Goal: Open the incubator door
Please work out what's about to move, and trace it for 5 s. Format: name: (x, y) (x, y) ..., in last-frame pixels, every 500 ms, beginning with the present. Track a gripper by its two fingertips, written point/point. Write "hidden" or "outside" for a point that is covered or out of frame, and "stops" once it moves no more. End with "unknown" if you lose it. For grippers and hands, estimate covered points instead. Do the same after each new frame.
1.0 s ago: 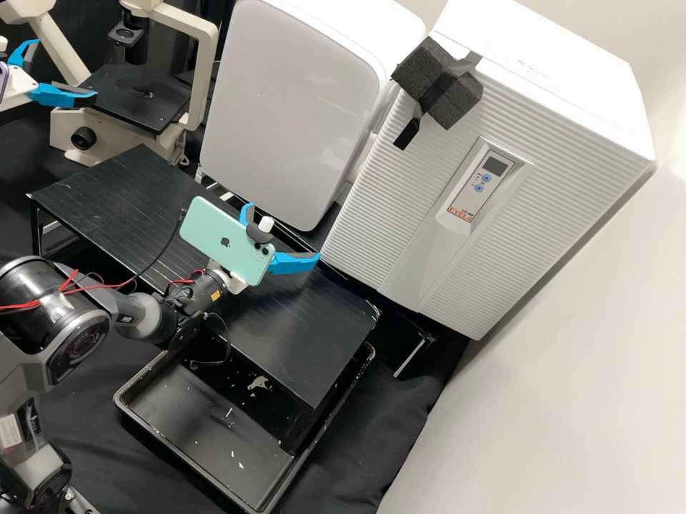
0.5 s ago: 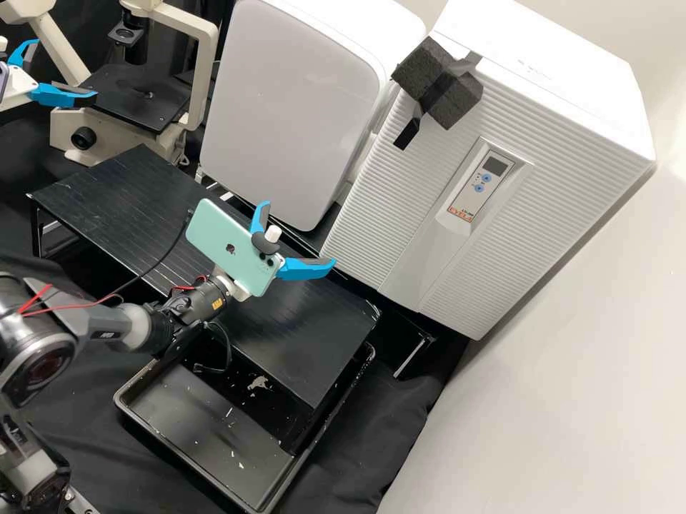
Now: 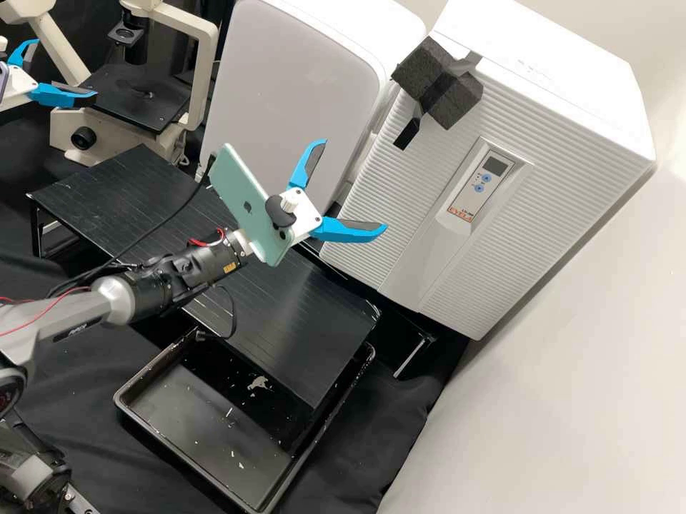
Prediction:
white ribbed incubator door: (469, 196) (469, 196) (469, 196) (469, 196) (469, 196) (469, 196) (469, 196) (469, 196) (469, 196) (472, 208) (477, 223)
robot's right gripper: (383, 231)/(320, 143) (401, 224)/(355, 131) (405, 228)/(363, 139) (401, 207)/(383, 167) (402, 209)/(384, 170) (399, 207)/(381, 168) (397, 205)/(378, 167) (394, 204)/(375, 166) (394, 210)/(373, 173) (390, 230)/(368, 190) (387, 303)/(355, 194)

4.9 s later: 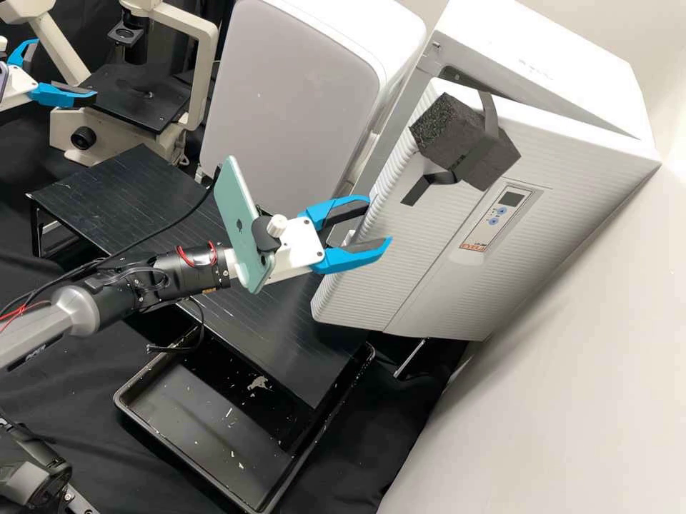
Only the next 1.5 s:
white ribbed incubator door: (475, 217) (484, 243) (494, 269) (499, 285)
robot's right gripper: (388, 295)/(353, 187) (382, 344)/(367, 224) (358, 363)/(353, 232) unknown

